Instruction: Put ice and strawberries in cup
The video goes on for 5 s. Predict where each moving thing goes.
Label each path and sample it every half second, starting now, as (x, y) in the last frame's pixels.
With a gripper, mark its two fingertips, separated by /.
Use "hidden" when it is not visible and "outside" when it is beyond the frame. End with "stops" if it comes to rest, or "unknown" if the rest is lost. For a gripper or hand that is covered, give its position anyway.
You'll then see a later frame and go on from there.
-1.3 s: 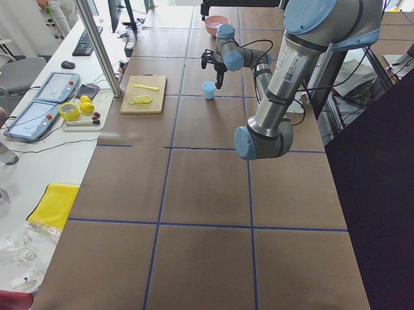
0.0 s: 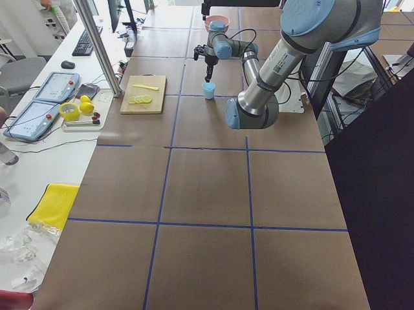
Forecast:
robot's left gripper: (208, 82)/(209, 79) (208, 85)/(209, 81) (208, 86)/(209, 80) (208, 86)/(209, 78) (206, 88)/(208, 78) (199, 103)/(205, 93) (178, 140)/(188, 126) (158, 190)/(169, 170) (164, 198)/(173, 177) (170, 201)/(177, 178) (171, 202)/(178, 179)
robot's right gripper: (204, 19)/(208, 15) (204, 19)/(208, 15) (204, 19)/(208, 15) (204, 19)/(208, 14) (202, 14)/(206, 10) (198, 7)/(201, 2) outside outside outside outside outside

